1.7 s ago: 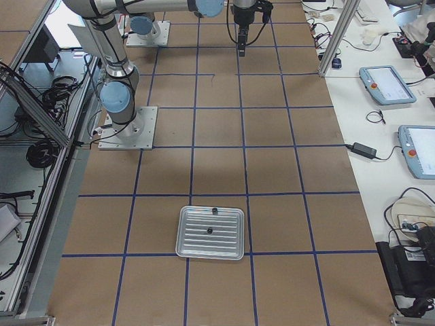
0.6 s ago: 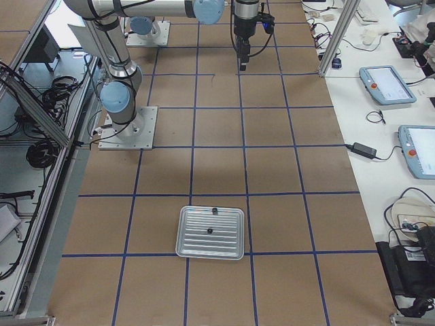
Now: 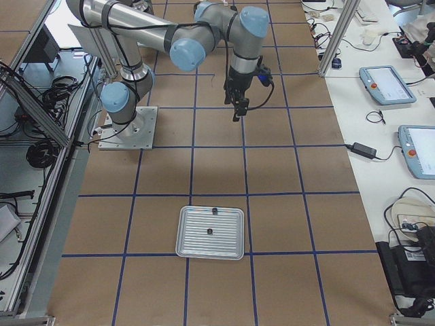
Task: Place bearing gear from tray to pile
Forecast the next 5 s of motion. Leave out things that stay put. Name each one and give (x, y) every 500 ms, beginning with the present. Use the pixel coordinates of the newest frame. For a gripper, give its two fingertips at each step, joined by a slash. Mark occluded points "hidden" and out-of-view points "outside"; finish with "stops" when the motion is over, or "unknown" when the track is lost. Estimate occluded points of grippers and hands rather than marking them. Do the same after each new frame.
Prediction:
robot's right gripper: (228, 103)/(236, 118) (217, 158)/(232, 175) (205, 191)/(224, 202) (204, 206)/(223, 214) (203, 209)/(223, 214) (204, 209)/(223, 212) (203, 208)/(222, 211) (204, 210)/(222, 211) (205, 210)/(220, 211) (209, 211)/(217, 211) (210, 211)/(216, 211)

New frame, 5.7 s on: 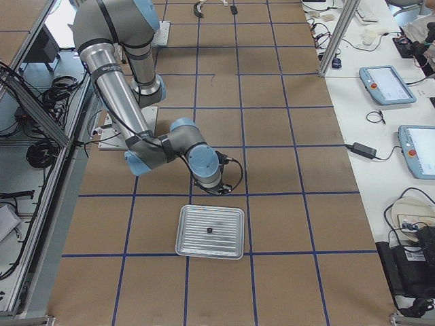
small black bearing gear: hidden hidden (237, 90) (242, 68) (245, 51) (244, 68) hidden hidden hidden hidden hidden
robot's left gripper: outside outside outside outside outside outside outside (240, 4)/(240, 11) (248, 33)/(247, 41) (248, 56)/(246, 64) (246, 65)/(243, 73)
robot's right gripper: (213, 191)/(219, 192) (223, 137)/(228, 139) (233, 85)/(238, 88) (242, 55)/(245, 57) (243, 47)/(246, 50) (242, 48)/(245, 53) (241, 47)/(250, 57) (239, 59)/(253, 70) (235, 94)/(252, 106) (233, 155)/(252, 168) (225, 196)/(243, 208)

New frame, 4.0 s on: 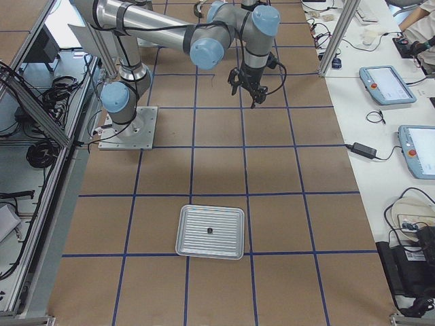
small black bearing gear: hidden hidden hidden (243, 72) (243, 69) (244, 48) (244, 24) hidden hidden hidden hidden
small black bearing gear: (210, 231) (210, 231) (210, 231) (210, 231) hidden hidden hidden hidden hidden (224, 140) (229, 90)
robot's left gripper: (248, 34)/(247, 41) (248, 56)/(246, 64) (246, 65)/(243, 73) (245, 68)/(243, 74) (244, 69)/(243, 71) (252, 46)/(252, 48) (248, 21)/(249, 23) (235, 6)/(234, 8) (222, 1)/(222, 3) (220, 4)/(220, 6) (219, 4)/(219, 7)
robot's right gripper: (235, 95)/(252, 107) (233, 156)/(252, 170) (224, 196)/(243, 209) (213, 213)/(229, 226) (205, 223)/(220, 237) (203, 223)/(216, 237) (206, 227)/(213, 234) (208, 226)/(212, 230) (217, 195)/(221, 199) (222, 133)/(225, 138) (228, 84)/(230, 88)

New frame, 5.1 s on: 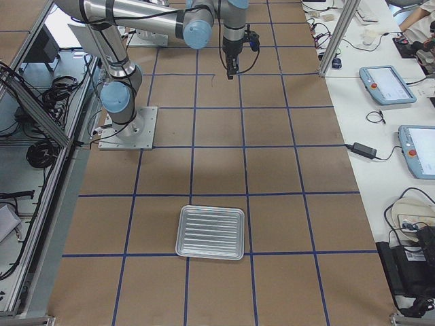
small black bearing gear: (230, 78) (230, 73) (229, 68) (229, 63) stops
robot's left gripper: (219, 3)/(219, 7) outside/(229, 3) (241, 5)/(241, 11) (244, 12)/(244, 19) (246, 24)/(246, 32) (241, 42)/(239, 51) (237, 52)/(234, 61) (234, 55)/(231, 64) (233, 56)/(230, 65) (232, 58)/(230, 65) (231, 60)/(230, 63)
robot's right gripper: (229, 76)/(230, 79) (236, 59)/(236, 62) (233, 62)/(233, 65) (236, 56)/(235, 66) (240, 52)/(240, 64) (240, 51)/(239, 64) (243, 40)/(242, 53) (244, 35)/(243, 48) (242, 36)/(242, 48) (235, 36)/(236, 49) (235, 36)/(236, 49)

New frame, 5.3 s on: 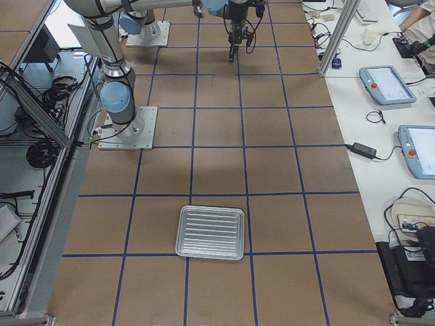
robot's left gripper: (232, 59)/(231, 62) (240, 40)/(240, 42) (239, 15)/(238, 17) (227, 4)/(227, 6) (220, 5)/(220, 7) (218, 6)/(218, 7) (218, 7)/(218, 9) (220, 2)/(220, 7) outside outside outside

